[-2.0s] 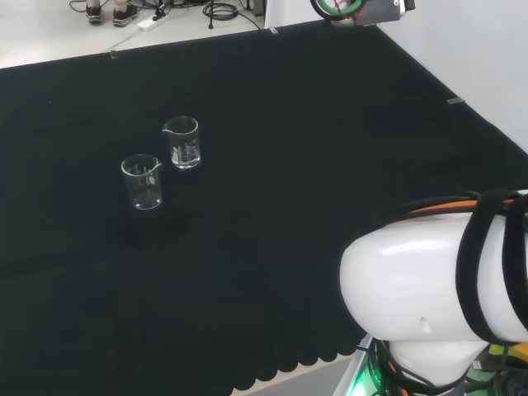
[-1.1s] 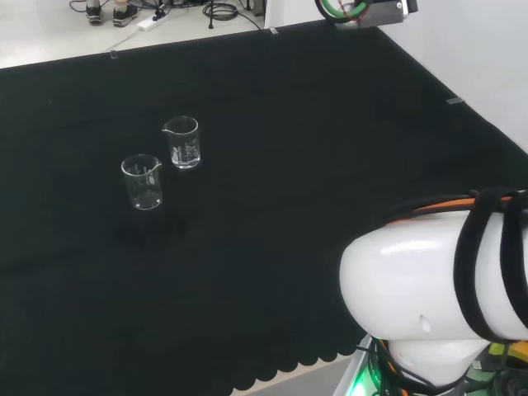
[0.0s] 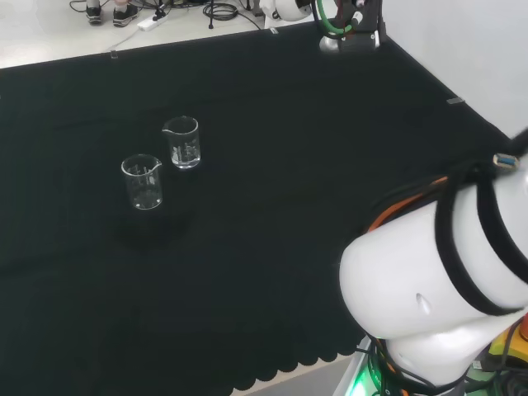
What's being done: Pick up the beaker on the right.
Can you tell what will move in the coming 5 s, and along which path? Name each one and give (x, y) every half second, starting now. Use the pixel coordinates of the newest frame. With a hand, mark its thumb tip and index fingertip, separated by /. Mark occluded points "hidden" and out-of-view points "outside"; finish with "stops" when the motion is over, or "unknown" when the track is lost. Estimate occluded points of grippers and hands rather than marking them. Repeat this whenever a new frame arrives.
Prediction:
robot hand: (262, 8)/(266, 0) (260, 29)/(263, 4) (252, 49)/(254, 8) (224, 64)/(225, 22) (213, 91)/(214, 54) (204, 104)/(201, 69) (211, 111)/(202, 75) (210, 123)/(202, 88) (207, 134)/(200, 98) (201, 139)/(195, 102) (198, 141)/(191, 104)

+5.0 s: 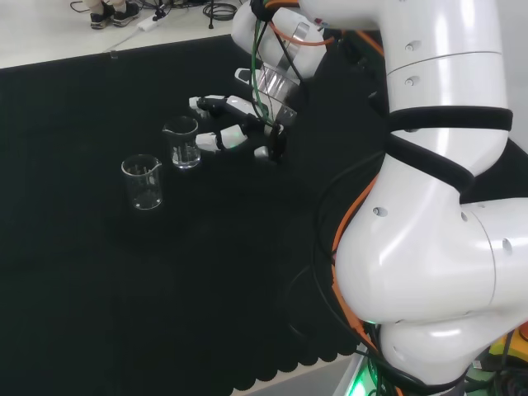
robot hand: (198, 141)/(191, 104) (193, 142)/(187, 106) (189, 143)/(183, 109) (184, 144)/(178, 111) (182, 144)/(175, 112) (179, 145)/(173, 114) (176, 146)/(170, 116) (174, 147)/(168, 117) (172, 147)/(166, 118) (169, 147)/(163, 119) (168, 150)/(168, 128)

